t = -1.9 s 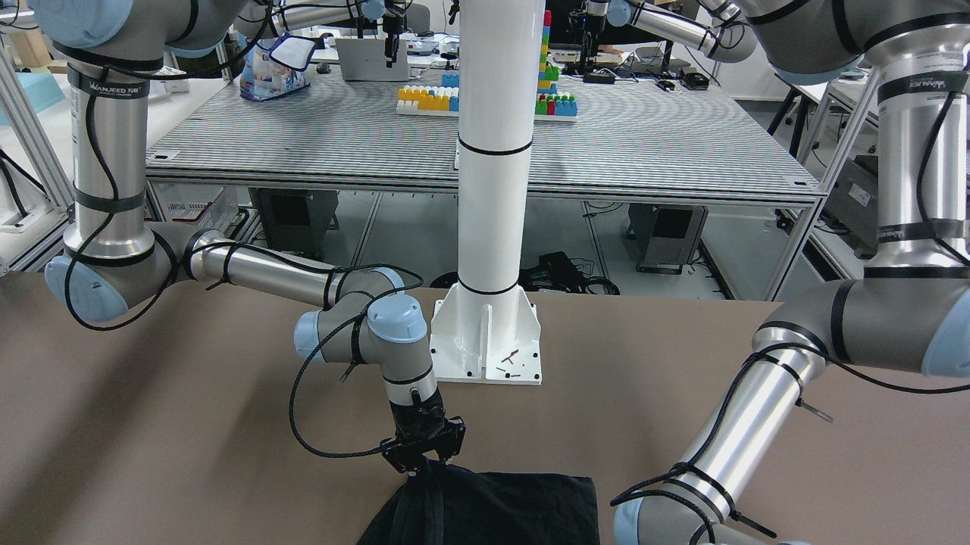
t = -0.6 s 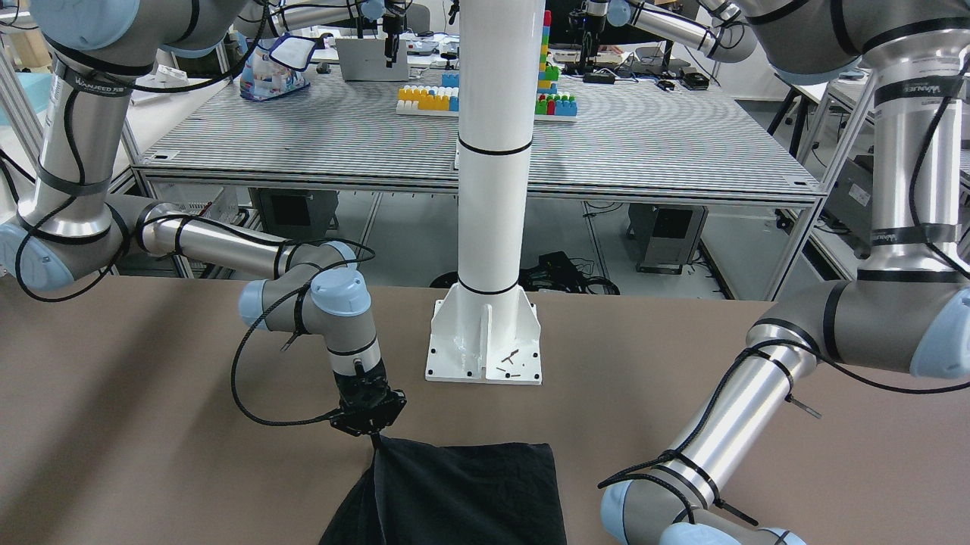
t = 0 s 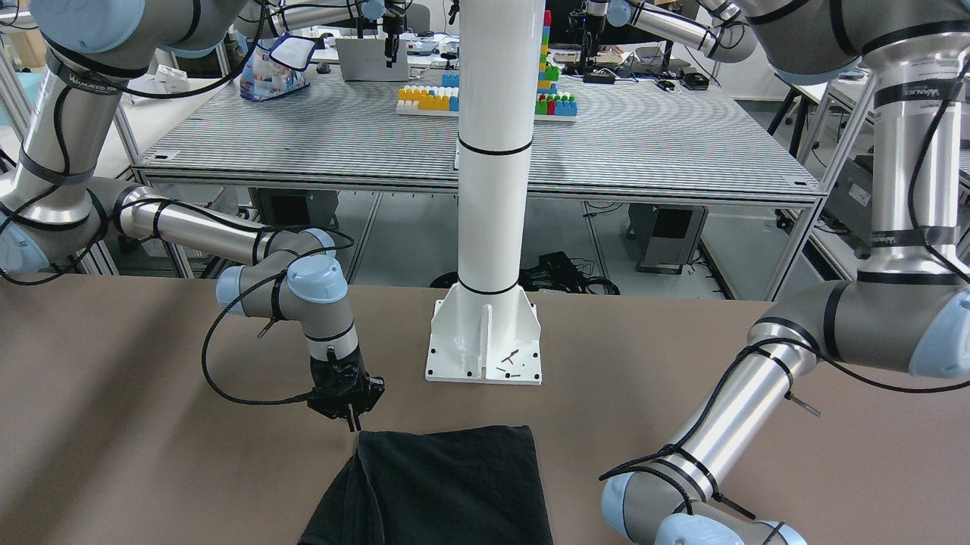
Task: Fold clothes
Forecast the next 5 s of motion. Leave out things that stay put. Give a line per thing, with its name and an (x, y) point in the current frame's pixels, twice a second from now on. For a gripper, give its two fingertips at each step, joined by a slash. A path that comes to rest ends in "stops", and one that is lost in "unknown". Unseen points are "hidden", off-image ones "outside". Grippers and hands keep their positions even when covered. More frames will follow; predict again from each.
left gripper: (352, 431)/(359, 430) (353, 456)/(362, 454) (355, 480)/(366, 478) (354, 503)/(366, 500) (339, 519)/(351, 516) (323, 534)/(335, 531) outside outside outside outside outside

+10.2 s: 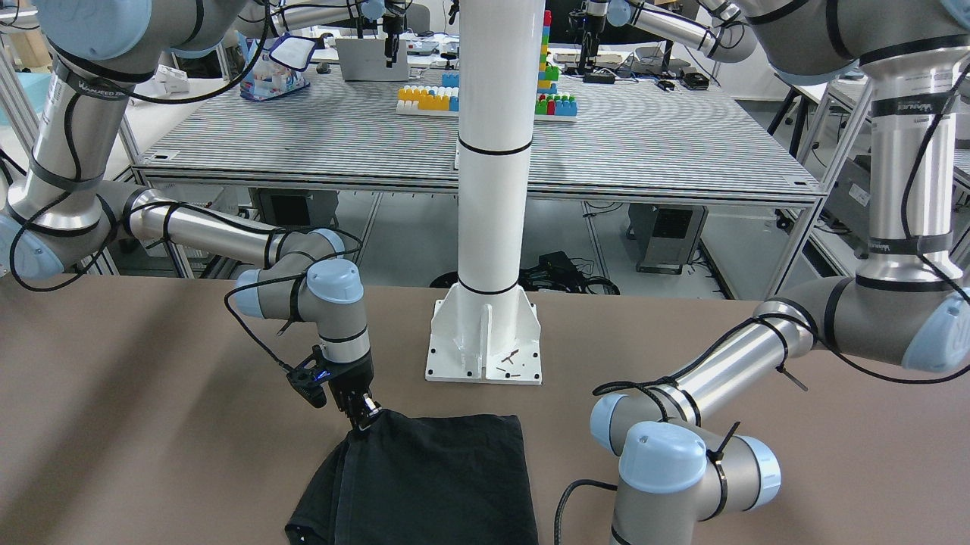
black garment: (421, 484) (430, 477) (433, 475) (434, 474) (435, 474) (435, 470) (435, 468) (428, 510) (409, 537) (372, 539) (354, 540)
left gripper: (364, 428)/(371, 424) (379, 412)/(387, 407) (383, 408)/(390, 403) (384, 407)/(391, 402) (385, 406)/(392, 401) (384, 400)/(391, 396) (382, 394)/(390, 389) outside outside outside outside
right gripper: outside outside outside outside (533, 418)/(543, 422) (533, 402)/(541, 406) (532, 381)/(538, 386) outside outside outside outside

